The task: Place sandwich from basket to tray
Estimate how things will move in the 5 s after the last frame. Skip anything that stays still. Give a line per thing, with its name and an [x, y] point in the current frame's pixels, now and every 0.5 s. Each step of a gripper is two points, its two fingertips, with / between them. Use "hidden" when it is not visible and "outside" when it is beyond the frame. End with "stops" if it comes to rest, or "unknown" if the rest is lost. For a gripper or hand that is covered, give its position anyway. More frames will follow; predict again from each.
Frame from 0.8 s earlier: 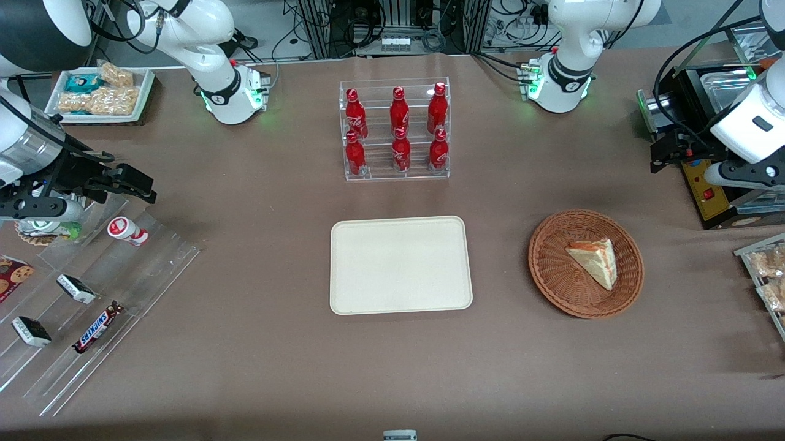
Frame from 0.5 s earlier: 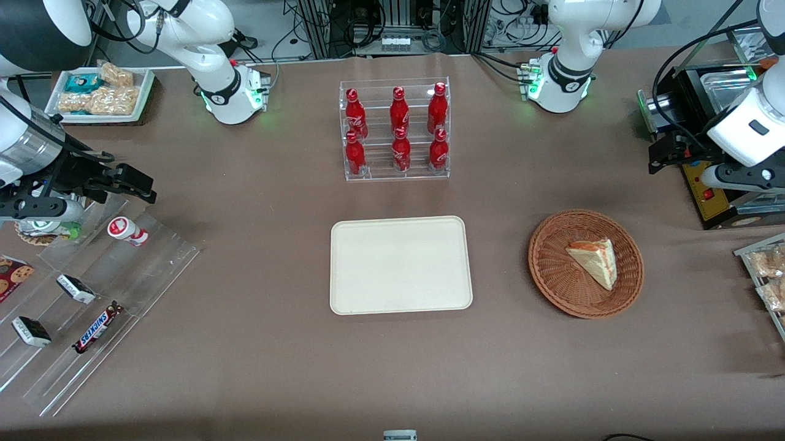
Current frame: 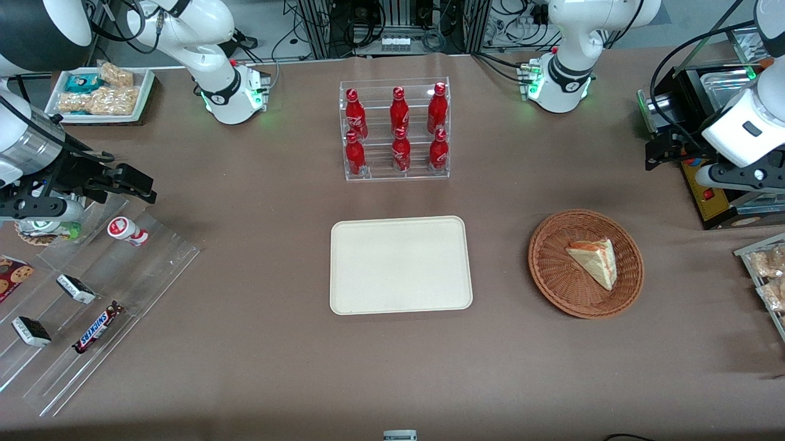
triangular sandwich: [595, 262] [595, 262] [595, 262] [595, 262] [595, 264] [580, 265] [529, 266] [444, 274] [404, 270] [397, 266] [399, 265]
gripper: [649, 166]/[700, 171] [630, 193]/[676, 197] [613, 228]/[652, 229] [602, 253]/[630, 236] [596, 259]/[610, 240] [595, 257]/[601, 250] [529, 255]/[534, 252] [448, 258]/[453, 257] [398, 257]/[403, 257] [397, 254]/[401, 254] [394, 254]/[410, 251]

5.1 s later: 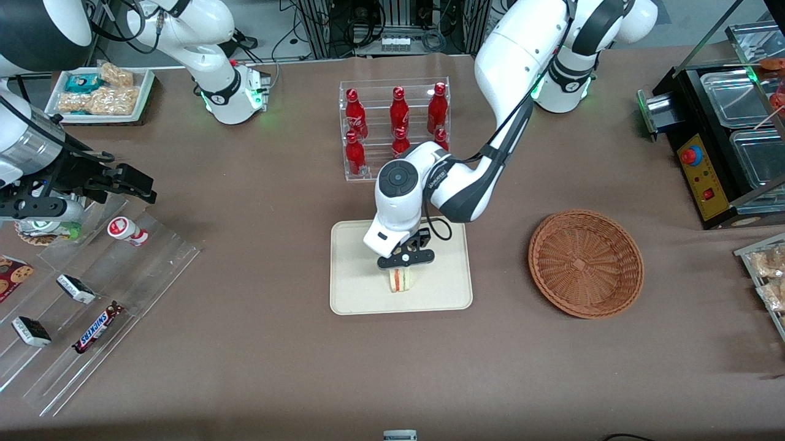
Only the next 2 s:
gripper: [390, 255]/[412, 252] [393, 239]/[433, 230] [495, 241]/[537, 229] [579, 215]/[624, 209] [632, 184]/[681, 185]

